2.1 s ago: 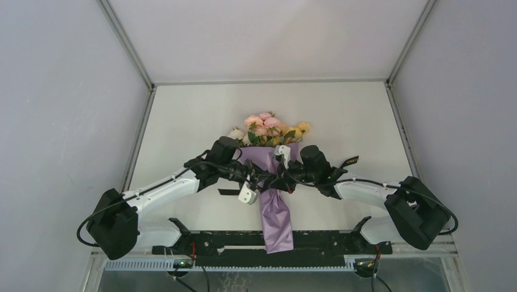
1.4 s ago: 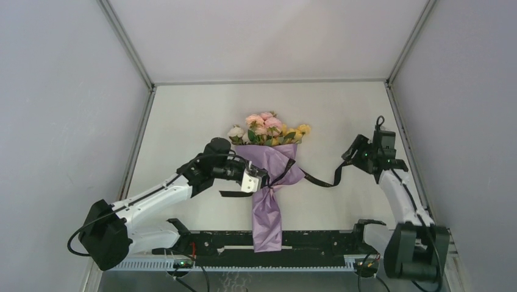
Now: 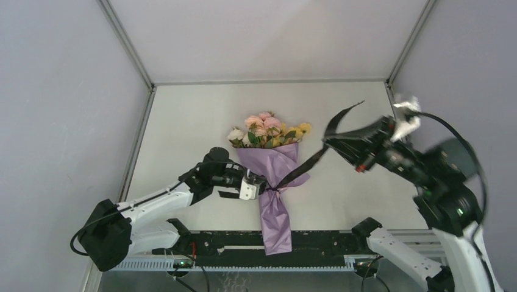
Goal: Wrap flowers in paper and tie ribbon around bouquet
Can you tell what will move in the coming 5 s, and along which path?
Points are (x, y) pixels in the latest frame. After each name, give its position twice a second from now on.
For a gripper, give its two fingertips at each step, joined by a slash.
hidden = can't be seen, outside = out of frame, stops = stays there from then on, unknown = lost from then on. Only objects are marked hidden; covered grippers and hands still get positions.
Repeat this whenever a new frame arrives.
black ribbon: (301, 168) (273, 163) (264, 174) (263, 184) (259, 186) (256, 189) (254, 189) (254, 187) (258, 188) (267, 192) (274, 201)
robot's left gripper: (266, 179)/(266, 179) (266, 180)/(266, 180) (267, 182)/(267, 182) (265, 175)/(265, 175) (264, 173)/(264, 173) (263, 172)/(263, 172) (224, 155)/(222, 177) (214, 173)/(208, 187) (211, 191)/(211, 191) (266, 207)/(266, 207) (313, 209)/(313, 209)
robot's right gripper: (322, 134)/(322, 134) (255, 111)/(255, 111) (223, 138)/(230, 136) (267, 167)/(276, 161) (261, 177)/(268, 172) (261, 176)/(261, 176) (263, 177)/(263, 177) (263, 176)/(263, 176) (265, 174)/(265, 174) (262, 174)/(262, 174) (261, 178)/(261, 178)

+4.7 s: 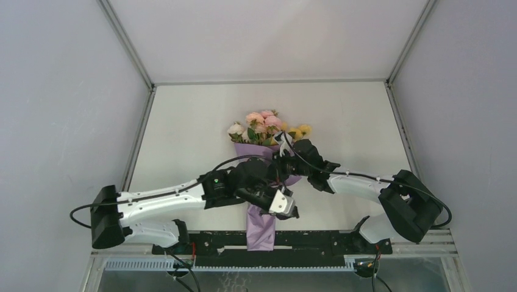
black ribbon: (271, 194) (276, 207) (271, 205) (267, 205) (267, 206) (267, 206) (267, 206) (265, 203) (263, 198) stops
robot's left gripper: (295, 215)/(295, 215) (312, 203)/(308, 215) (267, 168)/(266, 186) (249, 170)/(246, 186) (251, 179)/(251, 180) (245, 183)/(245, 183) (244, 183)/(244, 183) (242, 182)/(242, 182) (238, 183)/(238, 183) (237, 183)/(235, 195) (250, 186)/(249, 193)
robot's right gripper: (261, 175)/(261, 175) (262, 178)/(262, 178) (261, 179)/(261, 179) (254, 186)/(254, 186) (252, 187)/(252, 187) (264, 180)/(267, 176) (262, 186)/(264, 181) (262, 186)/(262, 186) (260, 184)/(260, 184) (261, 185)/(261, 184) (258, 182)/(260, 179)

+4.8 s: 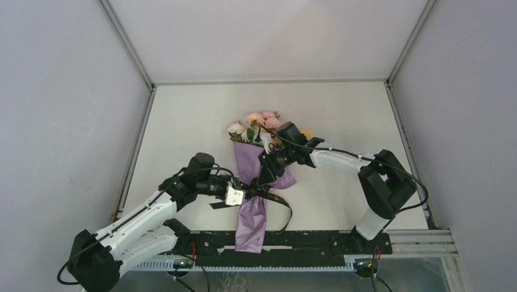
robot's left gripper: (246, 185)/(244, 192) (255, 187)/(253, 194) (254, 190)/(254, 195) (257, 183)/(257, 190) (256, 178)/(257, 189) (256, 179)/(257, 190) (256, 177)/(257, 189) (255, 176)/(257, 188) (256, 180)/(256, 181) stops
robot's right gripper: (258, 183)/(260, 180) (262, 181)/(266, 176) (263, 182)/(266, 178) (265, 183)/(265, 183) (261, 190)/(261, 190) (267, 178)/(267, 178) (269, 184)/(269, 184) (260, 186)/(260, 186) (257, 184)/(258, 183) (263, 179)/(265, 177) (258, 182)/(260, 179)

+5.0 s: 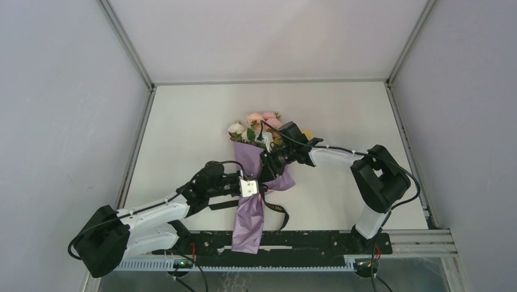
black ribbon: (261, 200) (261, 200) (260, 198) (260, 198) (259, 196) (255, 189) (250, 183) (249, 183) (245, 182) stops
robot's left gripper: (256, 180)/(256, 180) (254, 177)/(255, 183) (240, 171)/(236, 183) (248, 170)/(244, 178) (244, 172)/(244, 172) (234, 174)/(234, 174) (223, 174)/(223, 174) (226, 175)/(225, 177) (223, 164)/(220, 183) (233, 180)/(231, 187) (224, 183)/(224, 183)
robot's right gripper: (257, 182)/(260, 179) (258, 182)/(258, 182) (259, 183)/(259, 183) (259, 183)/(259, 183) (264, 179)/(264, 179) (278, 180)/(278, 180) (289, 192)/(289, 192) (287, 193)/(287, 193) (283, 191)/(283, 191) stops

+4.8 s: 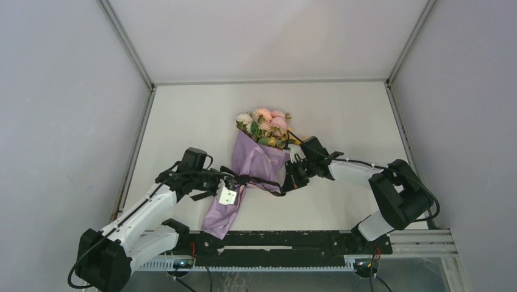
black ribbon: (245, 182) (242, 181) (239, 180) (237, 180) stops
robot's left gripper: (232, 181)/(232, 181) (215, 191)/(215, 191) (210, 197)/(210, 197) (210, 198)/(210, 198) (208, 201)/(208, 201) (208, 202)/(208, 202) (214, 183)/(208, 197) (219, 159)/(217, 173) (222, 170)/(220, 176) (225, 163)/(222, 173) (227, 159)/(227, 159)
robot's right gripper: (282, 191)/(282, 191) (276, 186)/(279, 184) (261, 169)/(268, 160) (253, 187)/(260, 172) (255, 186)/(261, 175) (255, 179)/(258, 175) (255, 179)/(255, 179) stops

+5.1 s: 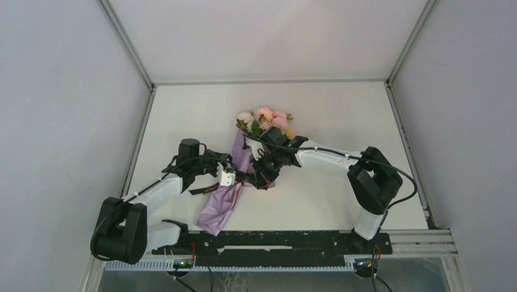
flower bouquet in purple paper: (250, 161) (250, 161) (250, 161) (250, 161) (250, 161) (248, 160) (244, 157) stops
black ribbon: (234, 179) (238, 182) (242, 184) (244, 184) (245, 183) (248, 180) (251, 175) (253, 172) (250, 174) (247, 176) (244, 177)
robot's left gripper: (228, 155)/(228, 155) (230, 158)/(230, 158) (230, 159)/(230, 159) (232, 159)/(230, 168) (224, 152)/(223, 163) (226, 191)/(225, 193) (247, 184)/(247, 188) (240, 171)/(242, 189) (242, 173)/(242, 177) (239, 166)/(239, 169) (239, 174)/(240, 180)
robot's right gripper: (257, 188)/(257, 188) (260, 207)/(260, 207) (263, 213)/(263, 213) (265, 203)/(271, 201) (273, 183)/(276, 182) (269, 164)/(272, 164) (273, 143)/(277, 142) (261, 165)/(265, 163) (260, 173)/(264, 172) (251, 175)/(255, 174) (252, 172)/(256, 171)

